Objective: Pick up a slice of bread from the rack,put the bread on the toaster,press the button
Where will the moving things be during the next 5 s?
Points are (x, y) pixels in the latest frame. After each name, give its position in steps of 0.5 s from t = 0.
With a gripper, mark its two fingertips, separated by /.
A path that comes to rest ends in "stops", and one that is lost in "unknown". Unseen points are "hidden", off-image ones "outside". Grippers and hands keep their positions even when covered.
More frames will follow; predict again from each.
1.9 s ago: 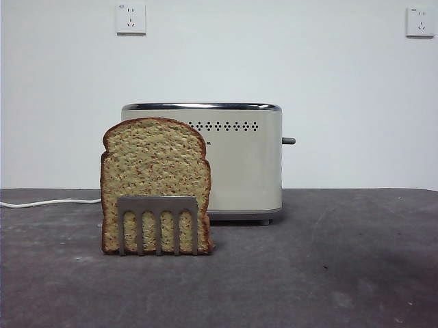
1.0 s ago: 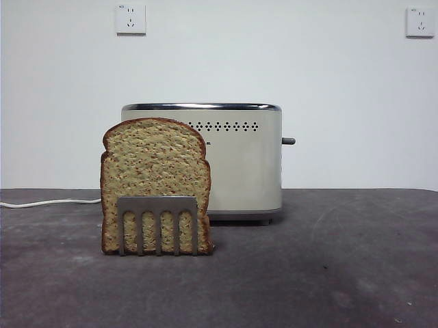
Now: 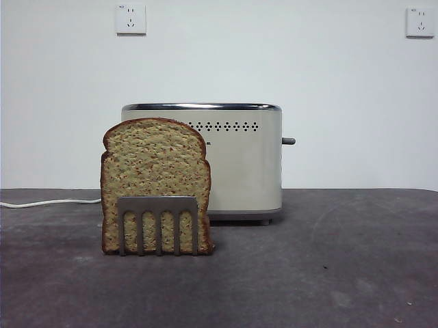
slice of brown bread: (156, 187) (156, 187) (156, 187) (156, 187) (155, 188) (170, 100) (193, 14) (189, 47) (196, 72) (198, 103) (198, 116)
left gripper: outside outside (155, 92)/(158, 86) (158, 127)/(163, 118) (163, 143)/(165, 140) (172, 55)/(174, 53) outside (189, 13)/(191, 12) (198, 43)/(200, 42) (205, 62)/(204, 60) (203, 30)/(188, 30)
right gripper: outside outside outside outside outside outside outside outside outside (370, 1)/(372, 1) (331, 47)/(332, 46)

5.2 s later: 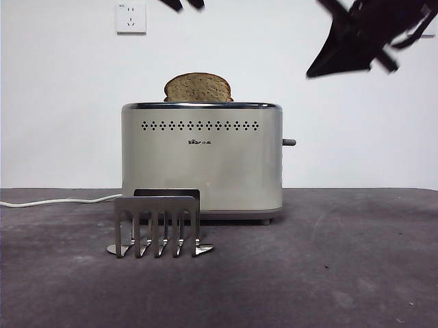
slice of brown bread: (198, 116) (198, 116) (198, 116) (198, 131) (198, 140) (198, 141) (198, 132) (197, 118) (197, 113) stops
grey toaster lever: (289, 143) (289, 143) (289, 143) (289, 157) (289, 165) (289, 166) (289, 158) (289, 145) (289, 141) stops
right gripper: (307, 75)/(309, 73) (298, 116)/(300, 114) (288, 130)/(289, 128) (287, 150)/(288, 147) (287, 159)/(289, 157) (287, 160)/(288, 158) outside outside outside outside outside

